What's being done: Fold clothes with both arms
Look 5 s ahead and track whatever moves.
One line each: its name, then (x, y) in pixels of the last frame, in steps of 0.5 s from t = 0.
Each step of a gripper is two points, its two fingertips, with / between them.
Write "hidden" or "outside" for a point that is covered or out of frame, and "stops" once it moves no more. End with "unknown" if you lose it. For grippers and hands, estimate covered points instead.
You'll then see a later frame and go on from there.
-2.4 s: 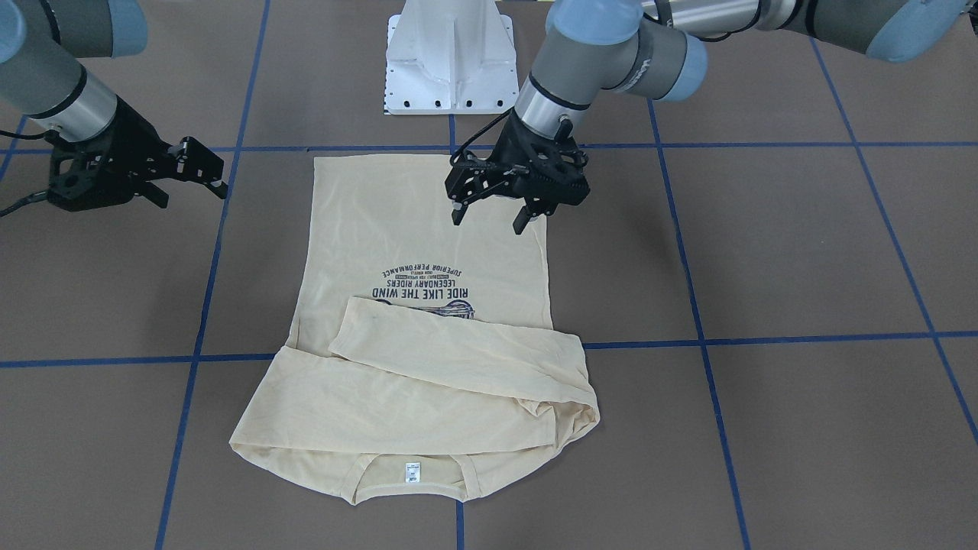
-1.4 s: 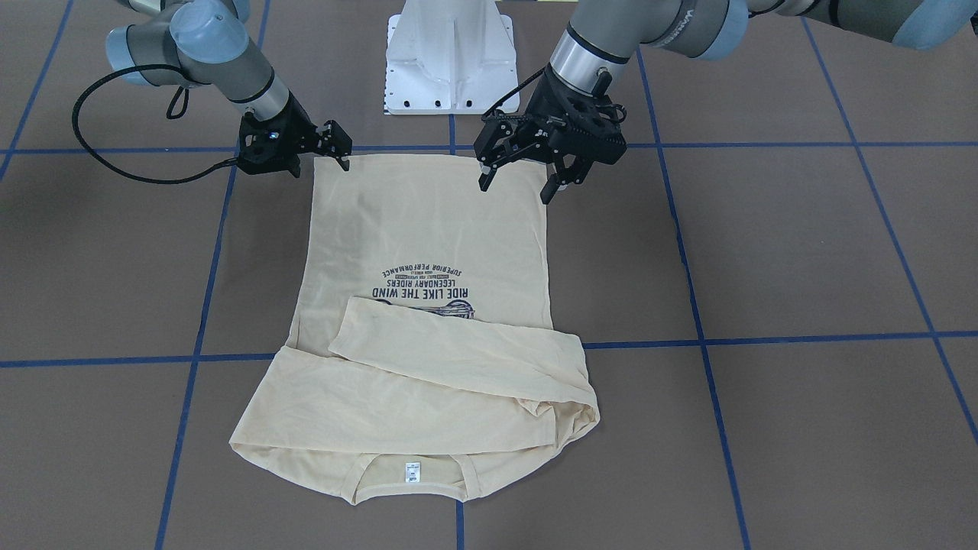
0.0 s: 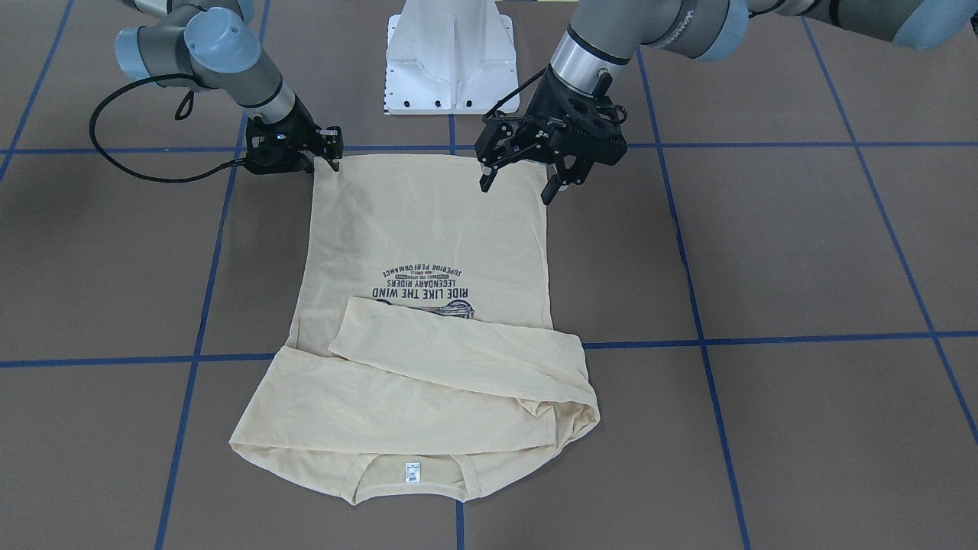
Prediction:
robot's left gripper: (541, 202)/(485, 189) (541, 202)/(484, 189) (541, 203)/(484, 190) (542, 202)/(485, 190) (557, 180)/(503, 169) (535, 155)/(486, 147) (528, 142)/(481, 135) (526, 132)/(482, 128) (540, 149)/(497, 148) (554, 161)/(513, 164) (554, 164)/(518, 167)
robot's right gripper: (337, 168)/(311, 170) (335, 166)/(314, 168) (328, 167)/(318, 168) (325, 165)/(325, 165) (328, 161)/(328, 161) (321, 163)/(321, 163) (315, 165)/(315, 165) stops

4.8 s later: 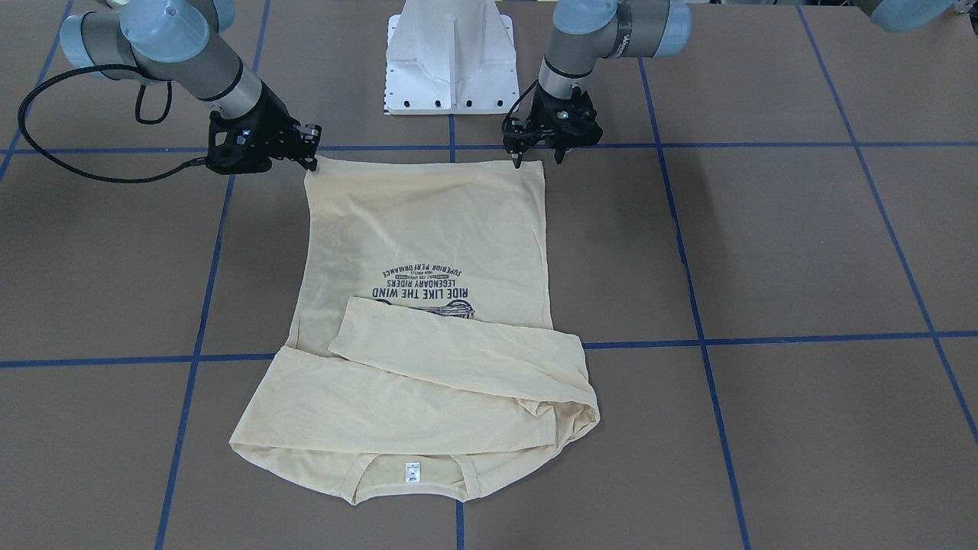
cream long-sleeve shirt: (422, 335) (422, 335) (422, 335) (422, 335) (422, 335) (419, 313) (416, 290) (414, 274) (414, 283) (414, 293) (415, 314)
robot's left gripper: (555, 162)/(516, 166) (553, 165)/(520, 169) (550, 168)/(523, 171) (540, 170)/(530, 171) (533, 165)/(532, 165) (535, 150)/(535, 150) (550, 135)/(550, 135) (539, 105)/(538, 105) (546, 104)/(546, 104) (558, 153)/(557, 153) (582, 245)/(582, 245)
robot's right gripper: (314, 167)/(313, 167) (313, 168)/(313, 168) (312, 168)/(312, 168) (311, 169)/(311, 169) (311, 168)/(311, 168) (311, 155)/(311, 155) (297, 116)/(297, 116) (288, 96)/(288, 96) (287, 119)/(287, 119) (265, 185)/(265, 185) (247, 252)/(247, 252)

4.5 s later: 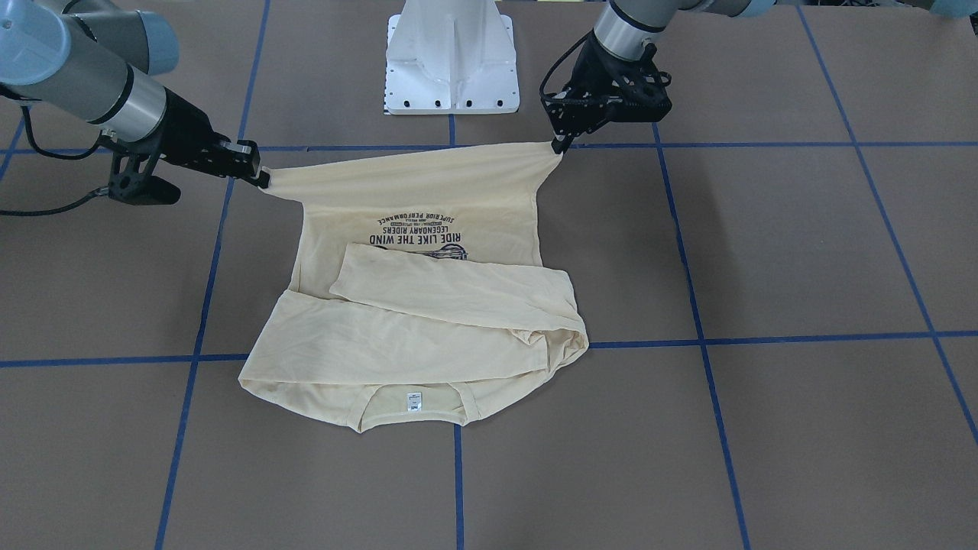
cream long-sleeve shirt: (414, 292) (415, 313) (416, 327) stops
robot's left gripper: (557, 150)/(557, 150) (581, 241)/(581, 241) (586, 307)/(585, 308) (586, 335)/(586, 335) (566, 350)/(566, 351) (549, 352)/(549, 352) (553, 351)/(552, 351) (560, 357)/(560, 357) (563, 360)/(562, 360) (565, 364)/(565, 365) (567, 367)/(567, 368)
robot's right gripper: (267, 182)/(267, 182) (247, 249)/(247, 249) (254, 301)/(253, 301) (252, 330)/(252, 330) (259, 355)/(259, 355) (278, 348)/(278, 348) (271, 354)/(271, 354) (249, 370)/(249, 370) (244, 376)/(244, 376) stops

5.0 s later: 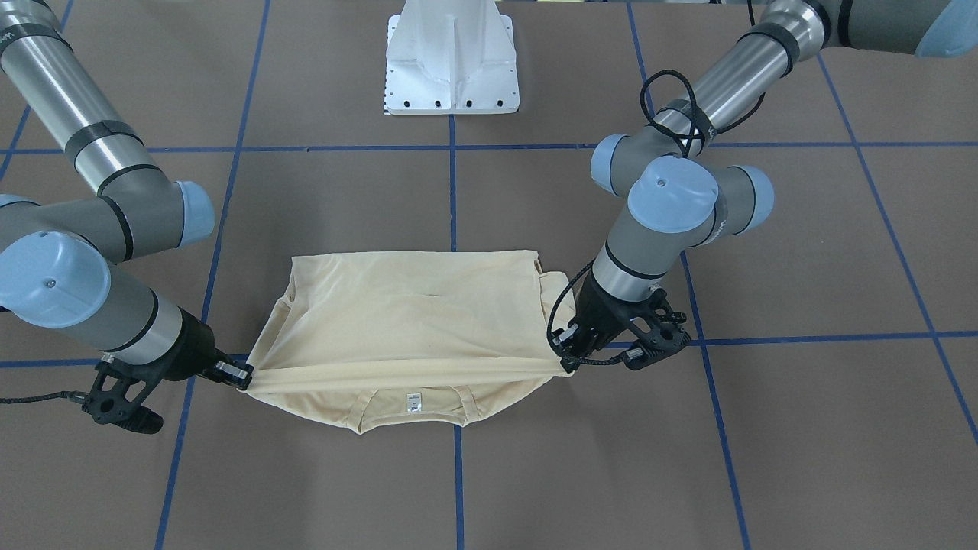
cream long-sleeve shirt: (413, 333) (413, 333) (413, 333) (413, 333) (413, 333) (413, 333) (413, 333) (413, 333) (413, 333) (398, 324) (374, 309)
robot's left gripper: (567, 367)/(567, 368) (561, 367)/(561, 367) (559, 362)/(551, 365) (580, 351)/(537, 366) (585, 341)/(538, 356) (582, 334)/(534, 349) stops
robot's right gripper: (246, 383)/(246, 383) (251, 382)/(250, 382) (260, 380)/(260, 380) (271, 385)/(253, 381) (299, 353)/(249, 345) (313, 295)/(266, 289) (329, 263)/(284, 258) (328, 262)/(288, 256) (321, 263)/(294, 259) (307, 262)/(305, 262) (281, 247)/(280, 247)

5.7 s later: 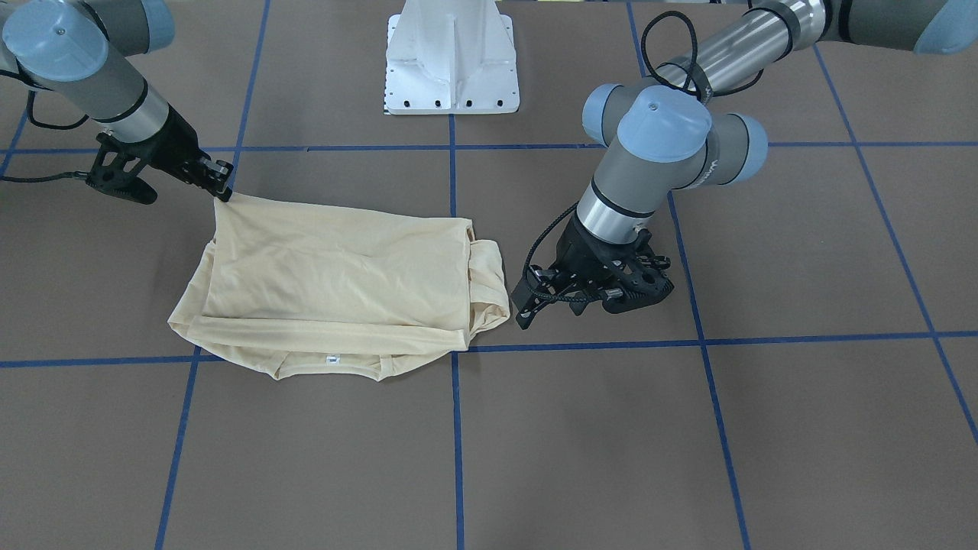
cream long-sleeve shirt: (339, 287) (334, 266) (328, 245) (322, 224) (322, 208) (322, 192) (322, 180) stops
robot's left gripper: (572, 313)/(522, 324) (579, 303)/(530, 313) (582, 301)/(533, 311) (586, 298)/(538, 308) (585, 295)/(537, 304) (583, 294)/(535, 303) (578, 290)/(530, 299) (532, 245)/(486, 251) (493, 198)/(453, 211) (476, 182)/(437, 195) (458, 188)/(420, 201)
robot's right gripper: (227, 197)/(226, 196) (218, 165)/(217, 165) (245, 131)/(244, 131) (268, 106)/(267, 106) (286, 78)/(284, 78) (292, 60)/(291, 60) (299, 69)/(287, 67) (302, 137)/(257, 133) (271, 183)/(223, 181) (273, 203)/(223, 202) (272, 204)/(222, 204)

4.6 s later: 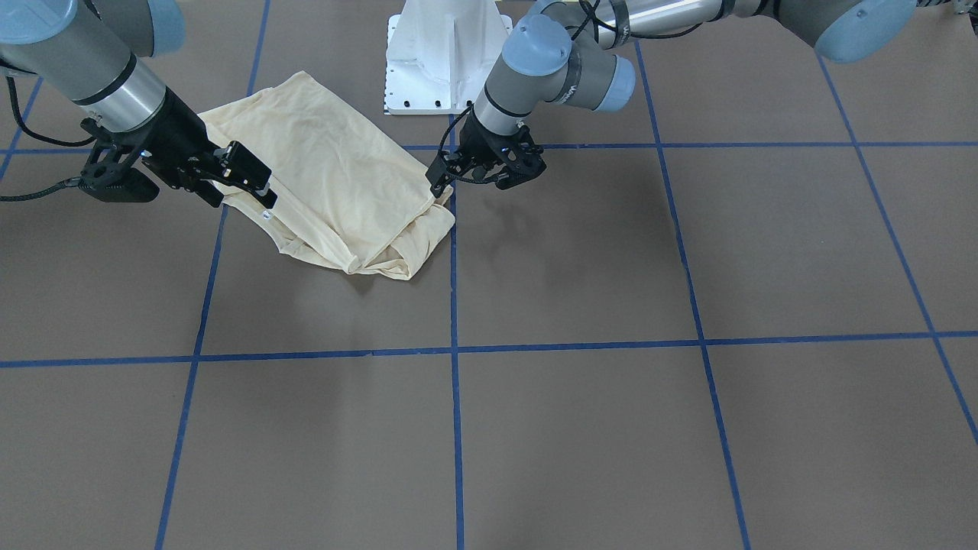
cream long-sleeve shirt: (322, 180) (322, 180) (322, 180) (322, 180) (322, 180) (323, 181) (324, 181) (331, 189) (350, 208) (379, 232) (402, 251)
robot's left gripper: (473, 181)/(435, 194) (459, 189)/(420, 203) (459, 189)/(423, 202) (451, 183)/(419, 194) (443, 184)/(419, 192) (441, 185)/(420, 191) (432, 190)/(432, 190) (433, 205)/(433, 205) (452, 237)/(451, 237) (484, 279)/(484, 280) (495, 319)/(495, 319)

